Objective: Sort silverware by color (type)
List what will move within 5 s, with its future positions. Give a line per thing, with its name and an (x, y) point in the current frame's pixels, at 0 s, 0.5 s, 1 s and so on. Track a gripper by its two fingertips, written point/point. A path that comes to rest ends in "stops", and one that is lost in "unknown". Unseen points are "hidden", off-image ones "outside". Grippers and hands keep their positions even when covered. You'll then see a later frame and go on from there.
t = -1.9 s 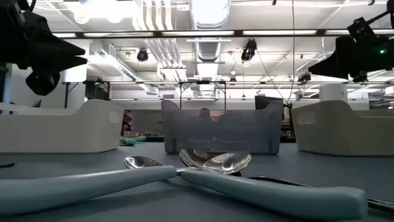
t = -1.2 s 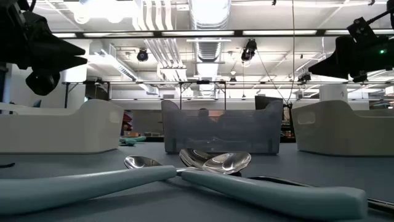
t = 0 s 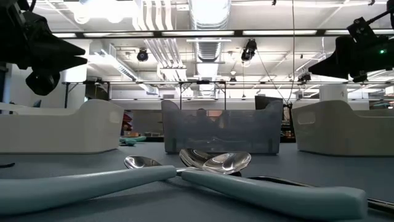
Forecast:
robot's right gripper: (309, 78)/(311, 79) (309, 78)/(311, 79) (309, 78)/(311, 79) (309, 78)/(311, 79) (309, 78)/(311, 79) (307, 69)/(310, 71) (306, 42)/(307, 47) (304, 40)/(306, 46) (282, 24)/(286, 29) (262, 48)/(267, 53) (241, 74)/(247, 77)

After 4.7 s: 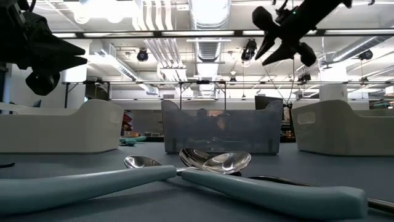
dark metal spoon: hidden hidden hidden hidden hidden hidden hidden (254, 70) (304, 69) (360, 82) hidden
robot's right gripper: (255, 60)/(261, 64) (228, 90)/(234, 92) (219, 117)/(225, 118) (211, 133)/(218, 134) (218, 143)/(224, 144) (220, 144)/(225, 144) (225, 140)/(225, 140) (227, 76)/(227, 76) (295, 34)/(295, 35) (340, 85)/(340, 85) (350, 99)/(350, 99)

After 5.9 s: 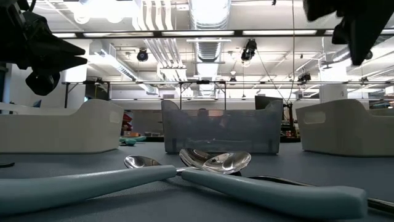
green-handled spoon: hidden hidden hidden hidden hidden (390, 116) (342, 103) (261, 80) (227, 88) (223, 116) (220, 144)
robot's right gripper: (364, 58)/(361, 63) outside outside outside outside outside (328, 54)/(325, 56) (213, 52)/(214, 52) (205, 72)/(209, 73) (216, 54)/(219, 57) (257, 9)/(258, 16)

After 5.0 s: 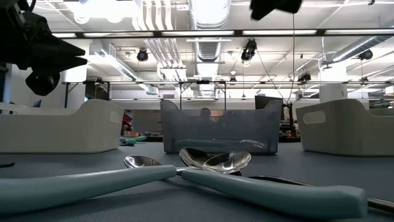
blue-handled spoon: hidden hidden hidden hidden hidden hidden hidden hidden (348, 139) (230, 70) (164, 23)
robot's left gripper: (86, 61)/(84, 55) (88, 60)/(87, 54) (89, 58)/(88, 51) (80, 8)/outside outside outside outside outside (106, 11)/(109, 5) (107, 16)/(107, 9) (129, 14)/(131, 8)
robot's right gripper: (257, 9)/(258, 16) outside outside outside outside outside outside outside outside (218, 69)/(218, 70) (160, 15)/(160, 16)

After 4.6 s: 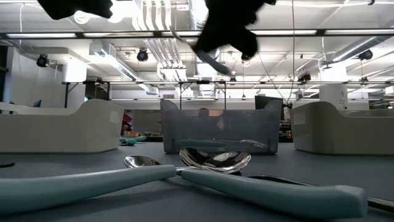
blue-handled spoon: (200, 53) (155, 16) (151, 15) (150, 14) (149, 14) (144, 18) (81, 54) (49, 84) hidden hidden hidden
robot's left gripper: (113, 16)/(113, 9) (133, 14)/(135, 8) (143, 17)/(147, 12) (149, 21)/(153, 15) (152, 21)/(153, 19) (148, 24)/(149, 24) (65, 70)/(65, 70) (31, 95)/(31, 95) (37, 89)/(32, 90) (69, 57)/(65, 51) (96, 16)/(95, 5)
robot's right gripper: (196, 50)/(196, 51) (154, 10)/(155, 11) (150, 8)/(151, 9) (149, 4)/(150, 5) (149, 2)/(150, 3) (155, 8)/(161, 17) (231, 39)/(235, 49) (328, 45)/(326, 57) outside/(391, 63) outside outside

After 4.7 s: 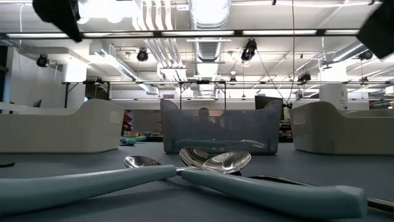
blue-handled spoon: hidden hidden hidden hidden (233, 18) (203, 20) (183, 20) (181, 22) (146, 37) (83, 66) hidden
robot's left gripper: (81, 40)/(79, 31) (101, 8)/outside (102, 11)/outside (99, 18)/(100, 8) outside outside outside outside (153, 8)/(154, 7) (83, 52)/(83, 52) (70, 71)/(69, 72)
robot's right gripper: outside outside outside outside (268, 20)/(269, 22) (191, 1)/(192, 3) (175, 3)/(176, 4) (175, 1)/(177, 2) (194, 10)/(202, 19) (282, 41)/(284, 49) (390, 15)/(375, 35)

